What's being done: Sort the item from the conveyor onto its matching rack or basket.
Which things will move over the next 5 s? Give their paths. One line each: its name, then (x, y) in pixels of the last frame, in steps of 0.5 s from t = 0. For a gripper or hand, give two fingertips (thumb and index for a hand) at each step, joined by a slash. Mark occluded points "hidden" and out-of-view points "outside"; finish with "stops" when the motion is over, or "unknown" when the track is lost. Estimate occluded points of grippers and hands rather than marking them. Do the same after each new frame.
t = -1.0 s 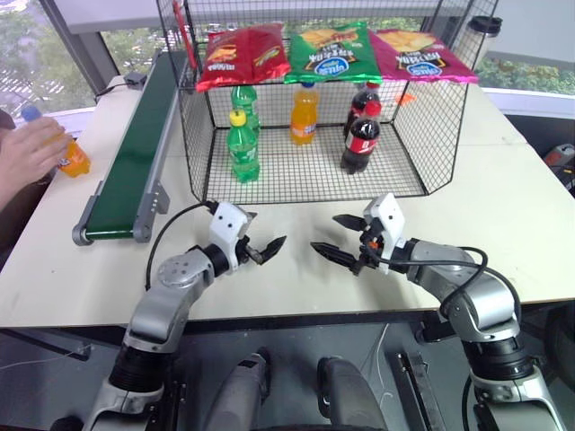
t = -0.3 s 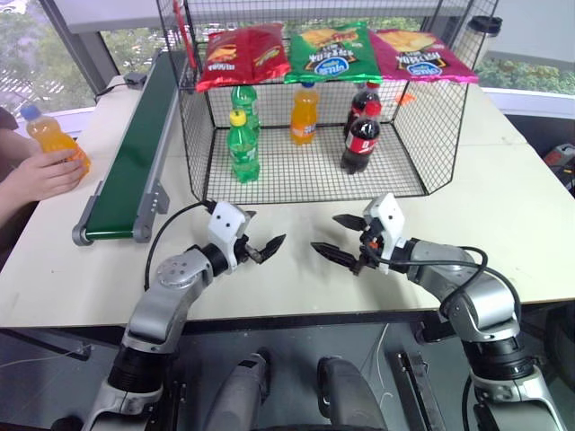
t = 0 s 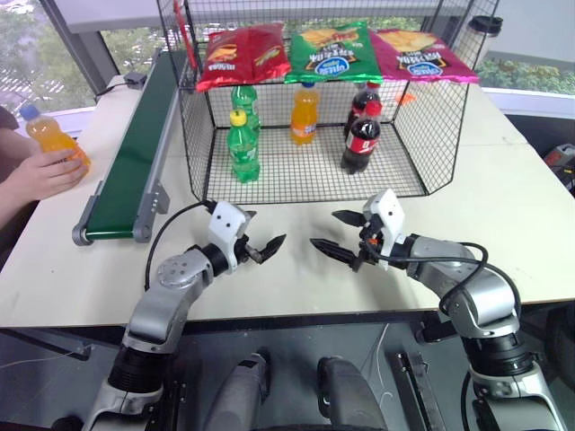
orange soda bottle with blue cap: (59, 145) (93, 57) (155, 57) (144, 70) (134, 92) (122, 117) (105, 149) (97, 176) (143, 187) (222, 197) (301, 207)
left gripper: (257, 212)/(287, 234) (259, 214)/(287, 235) (254, 212)/(285, 230) (188, 186)/(224, 204) (129, 183)/(172, 192) (99, 194)/(146, 197) (94, 198)/(141, 200) (94, 195)/(139, 194) (143, 198)/(182, 204) (222, 206)/(251, 224) (301, 214)/(319, 244)
right gripper: (331, 213)/(309, 239) (331, 214)/(310, 240) (331, 215)/(310, 240) (313, 199)/(295, 235) (301, 195)/(284, 235) (298, 198)/(281, 237) (297, 197)/(280, 237) (298, 197)/(282, 236) (299, 191)/(282, 230) (299, 182)/(282, 219) (300, 172)/(282, 208)
human hand on the left: (57, 150)/(74, 151) (97, 57)/(114, 58) (155, 50)/(168, 52) outside outside outside outside outside outside outside outside

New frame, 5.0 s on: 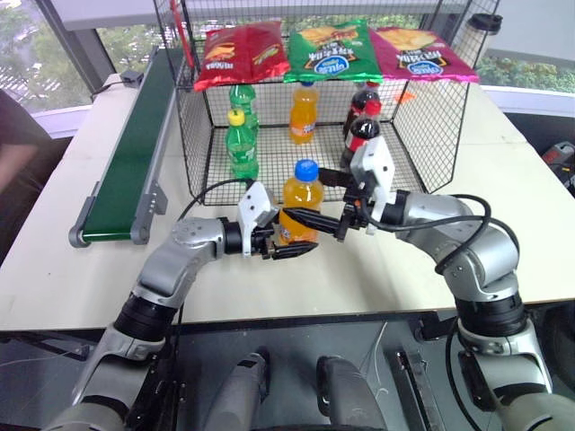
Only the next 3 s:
orange soda bottle with blue cap: (301, 207) (301, 204) (311, 180) (312, 156) stops
left gripper: (301, 214)/(319, 244) (302, 209)/(322, 239) (273, 204)/(295, 235) (236, 201)/(269, 220) (234, 208)/(272, 224) stops
right gripper: (300, 172)/(282, 208) (302, 174)/(281, 202) (316, 152)/(292, 174) (322, 130)/(295, 145) (322, 127)/(294, 142) (331, 123)/(301, 141) (340, 119)/(308, 140)

